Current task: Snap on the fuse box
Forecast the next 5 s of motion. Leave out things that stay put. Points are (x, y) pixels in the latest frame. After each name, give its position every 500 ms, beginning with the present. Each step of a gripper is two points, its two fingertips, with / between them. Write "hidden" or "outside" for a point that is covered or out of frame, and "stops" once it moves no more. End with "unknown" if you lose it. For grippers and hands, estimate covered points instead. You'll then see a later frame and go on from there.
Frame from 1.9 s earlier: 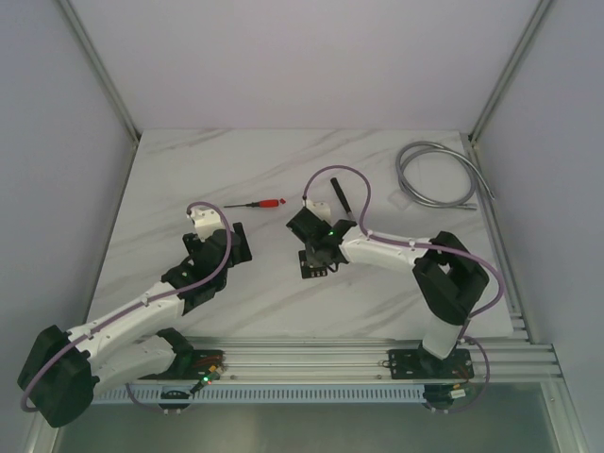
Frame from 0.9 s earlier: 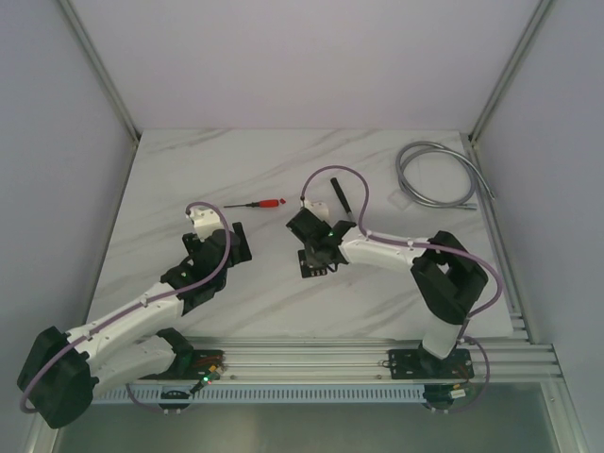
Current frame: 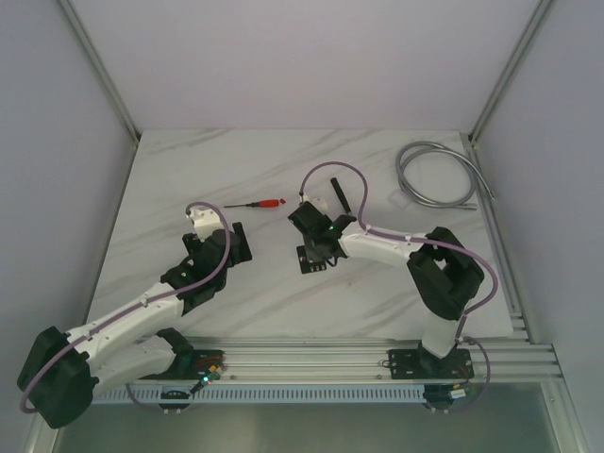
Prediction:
robot's right gripper: (317, 258)/(318, 258) (316, 259)/(317, 259) (317, 261)/(318, 261) (316, 265)/(319, 264) (306, 252)/(316, 248) (296, 212)/(308, 206) (284, 196)/(296, 192) (285, 200)/(291, 198) (296, 205)/(303, 202) (281, 204)/(293, 200) (281, 197)/(288, 195)

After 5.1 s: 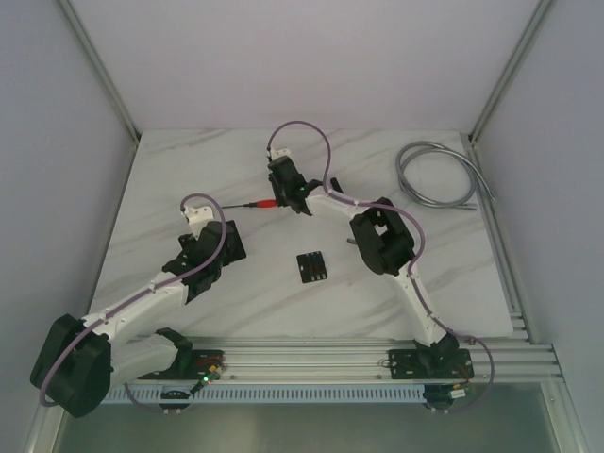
small red fuse: hidden hidden (300, 217) hidden hidden hidden hidden hidden (289, 236) (289, 235) hidden
robot's left gripper: (206, 252)/(236, 243) (207, 252)/(237, 243) (207, 252)/(237, 243) (207, 252)/(237, 242) (207, 252)/(237, 242) (216, 253)/(245, 243) (240, 243)/(265, 234) (264, 235)/(280, 229) (281, 233)/(290, 229) (288, 233)/(290, 232) (286, 233)/(286, 233)
robot's right gripper: (282, 197)/(288, 195) (304, 211)/(309, 209) (311, 221)/(320, 218) (293, 220)/(303, 216) (295, 218)/(302, 215) (299, 224)/(304, 222) (300, 235)/(305, 233) (292, 239)/(296, 236) (288, 237)/(292, 233) (288, 239)/(291, 235) (286, 236)/(294, 228)

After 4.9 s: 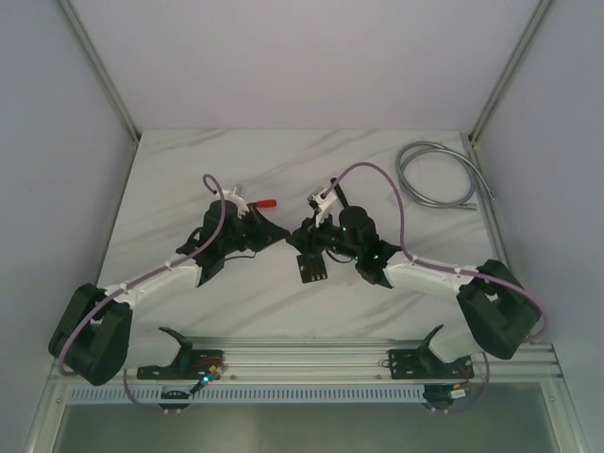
small red fuse: hidden (280, 237) (284, 232) (283, 231) (284, 234) (295, 241) hidden (323, 264) (318, 265) stops
robot's left gripper: (288, 232)/(288, 232) (280, 230)/(280, 230) (283, 226)/(283, 226) (281, 223)/(281, 223) (277, 228)/(279, 225) (247, 240)/(265, 234) (223, 245)/(253, 239) (209, 246)/(240, 238) stops
robot's right gripper: (286, 238)/(292, 233) (291, 233)/(299, 230) (283, 233)/(286, 232) (284, 230)/(284, 229) (283, 233)/(284, 233) (307, 244)/(308, 244) (327, 257)/(329, 257) (324, 261)/(325, 261) (322, 264)/(323, 263) stops

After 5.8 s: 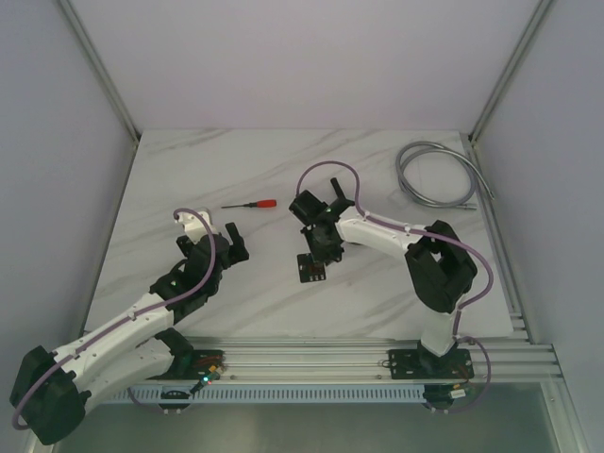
robot's right gripper: (320, 265)/(325, 264) (324, 267)/(327, 266) (319, 263)/(325, 262) (319, 265)/(323, 264) (322, 267)/(323, 266) (322, 268)/(323, 268) (322, 267)/(323, 267) (324, 253)/(341, 248) (377, 217)/(407, 220) (383, 184)/(412, 184) (378, 193)/(405, 192)

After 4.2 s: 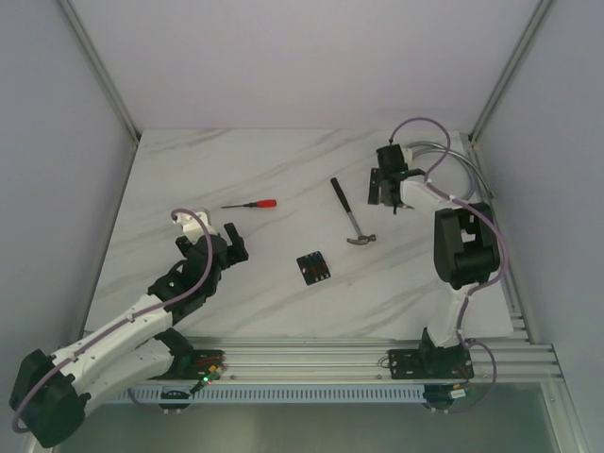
clear plastic fuse box cover: hidden (399, 200) (395, 202) hidden hidden (327, 249) (319, 263) (316, 267) stops
robot's left gripper: (209, 246)/(240, 238) (209, 247)/(240, 238) (210, 247)/(240, 238) (210, 247)/(240, 238) (210, 247)/(241, 239) (208, 247)/(238, 238) (207, 250)/(237, 240) (207, 250)/(237, 240) (207, 251)/(238, 241) (219, 256)/(248, 250) (245, 259)/(272, 255)
robot's right gripper: (380, 202)/(409, 205) (381, 188)/(409, 187) (377, 204)/(403, 203) (384, 202)/(402, 201) (379, 203)/(395, 201) (330, 233)/(348, 229) (309, 266)/(326, 261) (309, 266)/(326, 260) (307, 266)/(326, 259) (313, 262)/(337, 256) (323, 267)/(337, 265)

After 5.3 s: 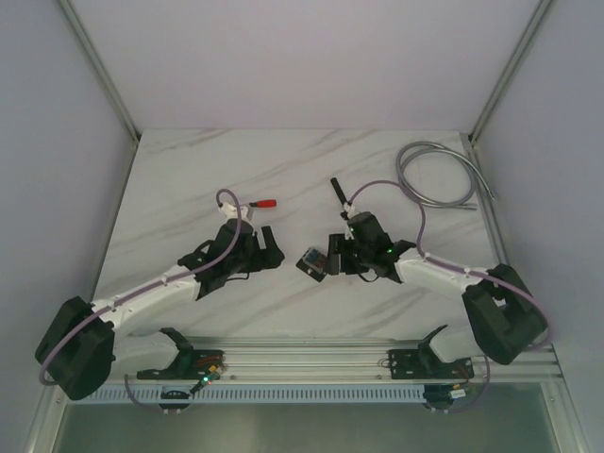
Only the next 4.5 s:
small red fuse: (318, 262) (320, 262) hidden hidden (318, 269) (318, 269) (319, 269) (320, 270) (320, 272) (314, 277)
robot's left gripper: (257, 258)/(282, 255) (265, 264)/(287, 260) (265, 263)/(287, 258) (265, 262)/(287, 258) (266, 262)/(288, 258) (284, 260)/(300, 257) (299, 264)/(309, 263) (305, 265)/(311, 264) (305, 263)/(311, 261) (297, 263)/(308, 261)
robot's right gripper: (324, 268)/(341, 267) (310, 252)/(334, 243) (306, 262)/(327, 249) (310, 267)/(327, 258) (308, 270)/(325, 264) (317, 257)/(333, 254) (318, 263)/(327, 262) (321, 264)/(326, 264) (320, 264)/(325, 264) (320, 274)/(332, 274)

